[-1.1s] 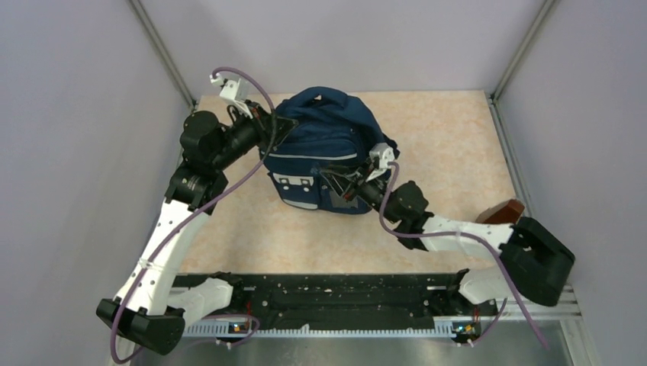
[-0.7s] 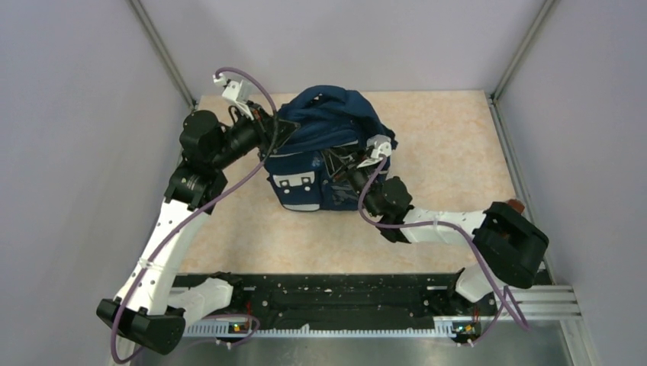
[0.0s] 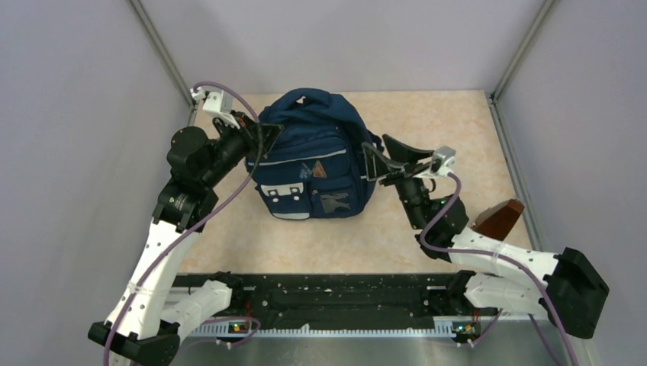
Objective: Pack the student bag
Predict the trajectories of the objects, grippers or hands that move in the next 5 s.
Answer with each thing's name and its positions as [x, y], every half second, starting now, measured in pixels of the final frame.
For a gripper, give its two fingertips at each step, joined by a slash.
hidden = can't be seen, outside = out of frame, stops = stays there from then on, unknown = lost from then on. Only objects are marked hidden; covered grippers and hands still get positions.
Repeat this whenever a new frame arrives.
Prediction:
navy blue backpack: [312, 154] [312, 154] [311, 153] [310, 153] [310, 153] [310, 152] [309, 152] [309, 152] [313, 152] [319, 152] [326, 152]
robot's left gripper: [279, 124]/[280, 124] [278, 122]/[279, 123] [277, 122]/[278, 122] [278, 122]/[279, 122] [278, 122]/[279, 122] [279, 122]/[279, 122] [278, 122]/[279, 123] [278, 122]/[279, 122] [281, 121]/[281, 121] [302, 120]/[303, 121] [318, 122]/[319, 122]
robot's right gripper: [366, 141]/[383, 134] [334, 163]/[345, 158] [334, 165]/[349, 160] [323, 166]/[334, 162] [318, 159]/[331, 155] [323, 153]/[335, 151] [319, 149]/[319, 149] [299, 166]/[299, 166] [307, 183]/[318, 173] [351, 144]/[363, 139] [353, 125]/[354, 125]

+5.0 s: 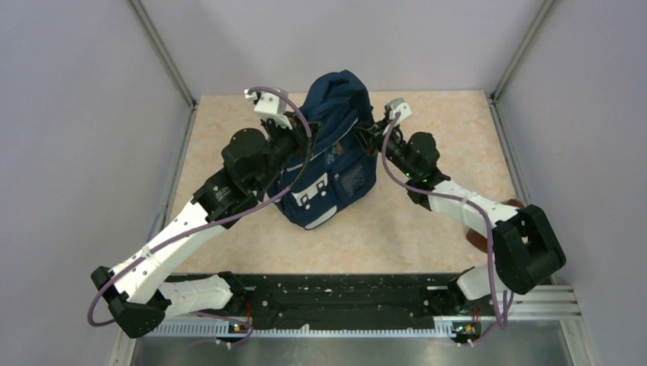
robot's left gripper: [318, 122]/[319, 122] [315, 124]/[316, 124] [314, 125]/[315, 125] [315, 125]/[316, 125] [315, 125]/[316, 125] [315, 125]/[316, 125] [314, 124]/[315, 124] [314, 125]/[315, 125] [307, 128]/[308, 128] [306, 129]/[310, 130] [248, 125]/[280, 130]
robot's right gripper: [353, 125]/[354, 125] [360, 158]/[371, 147] [364, 163]/[372, 150] [358, 150]/[366, 141] [352, 139]/[358, 134] [351, 131]/[352, 130] [338, 141]/[339, 141] [302, 171]/[302, 171] [282, 179]/[282, 179] [297, 205]/[307, 179] [355, 173]/[381, 150]

